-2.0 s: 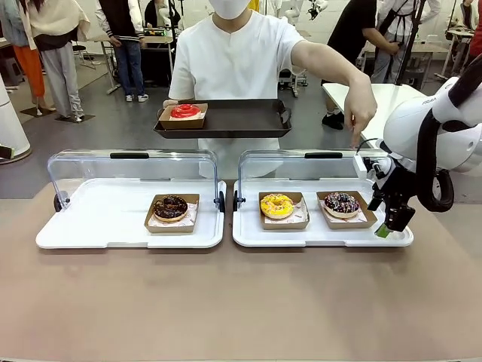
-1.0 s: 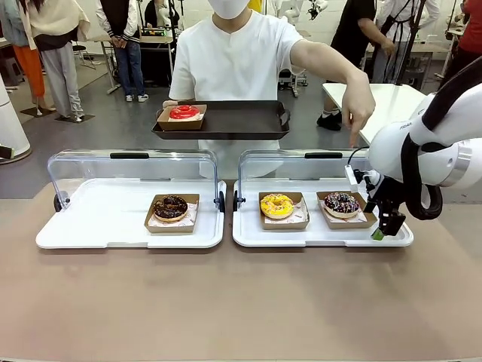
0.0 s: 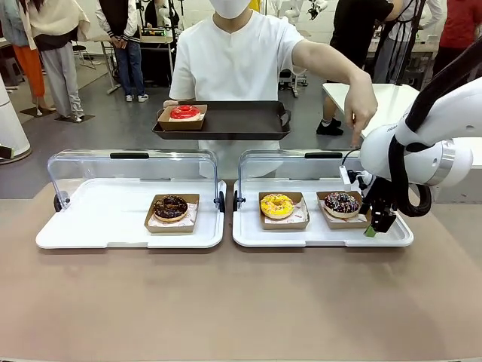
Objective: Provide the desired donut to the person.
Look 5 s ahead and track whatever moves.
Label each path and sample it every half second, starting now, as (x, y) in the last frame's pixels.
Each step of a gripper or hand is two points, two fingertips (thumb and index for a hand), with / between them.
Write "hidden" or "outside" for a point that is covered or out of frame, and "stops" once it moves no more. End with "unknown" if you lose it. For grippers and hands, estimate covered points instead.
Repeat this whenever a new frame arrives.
sprinkled chocolate donut in paper box: (346, 209) (346, 209) (347, 208) (349, 210) (351, 212) (362, 190) (367, 156) (366, 138) stops
red glazed donut in paper box: (183, 117) (184, 117) (183, 117) (184, 117) (184, 117) (184, 116) (179, 117) (175, 129) (176, 144) stops
black serving tray: (222, 120) (223, 120) (222, 121) (223, 121) (224, 121) (224, 120) (222, 121) (223, 133) (228, 148) stops
hand on the left: (177, 103)/(169, 114) (178, 103)/(169, 114) (178, 104)/(169, 114) (178, 104)/(169, 115) (178, 104)/(169, 115) (176, 103)/(166, 113) (172, 103)/(160, 113) (168, 112)/(154, 122) (168, 125)/(151, 135) stops
hand on the right: (349, 126)/(354, 147) (339, 124)/(347, 139) (310, 110)/(311, 126) (295, 108)/(298, 123) (286, 110)/(292, 122) (282, 109)/(290, 121) (285, 109)/(294, 121) (290, 118)/(301, 129) (294, 130)/(307, 142) stops
robot's right gripper: (362, 219)/(367, 234) (363, 223)/(366, 233) (364, 228)/(364, 228) (364, 225)/(364, 225) (373, 229)/(373, 229) (387, 208)/(388, 208) (394, 155)/(394, 156) (390, 149)/(390, 150) stops

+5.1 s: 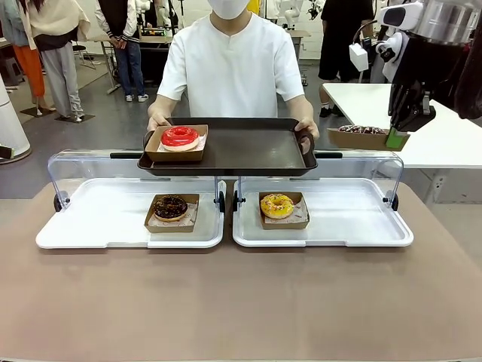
sprinkled chocolate donut in paper box: (365, 137) (349, 112) (333, 87) (290, 112) (274, 123) (276, 123) (282, 134) (279, 141) (273, 144) stops
robot's right gripper: (391, 146)/(391, 146) (388, 140)/(388, 141) (351, 99)/(351, 99) (297, 131)/(297, 131) (291, 132)/(291, 132) (294, 134)/(294, 134) (298, 143)/(298, 144) (294, 152)/(294, 152) (288, 138)/(290, 156) (287, 137)/(290, 156) (293, 135)/(297, 156)

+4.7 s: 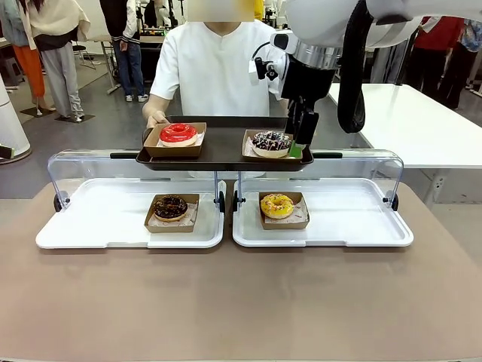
sprinkled chocolate donut in paper box: (271, 146) (270, 145) (268, 142) (274, 128) (308, 114) (343, 104) (365, 99) (379, 96) (393, 102) (403, 112) (409, 118)
red glazed donut in paper box: (176, 140) (174, 140) (173, 136) (185, 123) (227, 114) (287, 111) (338, 108) (383, 108) (404, 116) (416, 128) (423, 135)
black serving tray: (227, 143) (224, 143) (223, 140) (231, 128) (268, 117) (314, 111) (350, 105) (377, 103) (393, 112) (406, 122) (412, 129)
hand on the left: (167, 123)/(151, 131) (164, 123)/(148, 131) (164, 120)/(148, 129) (172, 110)/(158, 121) (206, 105)/(202, 120) (258, 107)/(266, 119) (312, 107)/(328, 116) (354, 113)/(367, 120) (388, 123)/(401, 127) (407, 134)/(411, 140) (415, 139)/(417, 147)
hand on the right: (296, 127)/(307, 139) (292, 126)/(304, 137) (289, 124)/(303, 135) (291, 116)/(304, 128) (312, 103)/(323, 112) (330, 93)/(343, 99) (332, 85)/(345, 90) (336, 86)/(346, 93) (351, 93)/(360, 100) (370, 104)/(377, 107) (378, 109)/(383, 112)
robot's right gripper: (289, 135)/(293, 156) (296, 133)/(301, 155) (326, 131)/(333, 155) (349, 131)/(357, 157) (347, 131)/(354, 157) (347, 131)/(354, 157) (347, 131)/(354, 157) (347, 131)/(354, 157) (347, 131)/(354, 157) (379, 98)/(386, 115) (434, 101)/(452, 119)

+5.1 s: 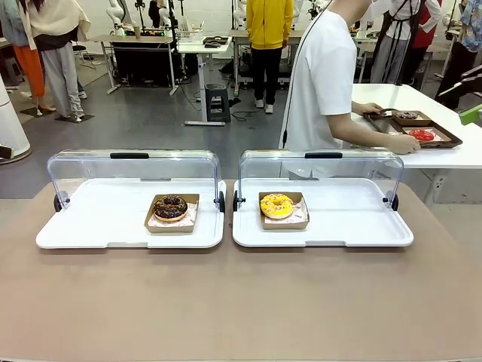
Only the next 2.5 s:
robot's right gripper: (441, 101)/(458, 119) (466, 103)/(480, 115) (468, 105)/outside stops

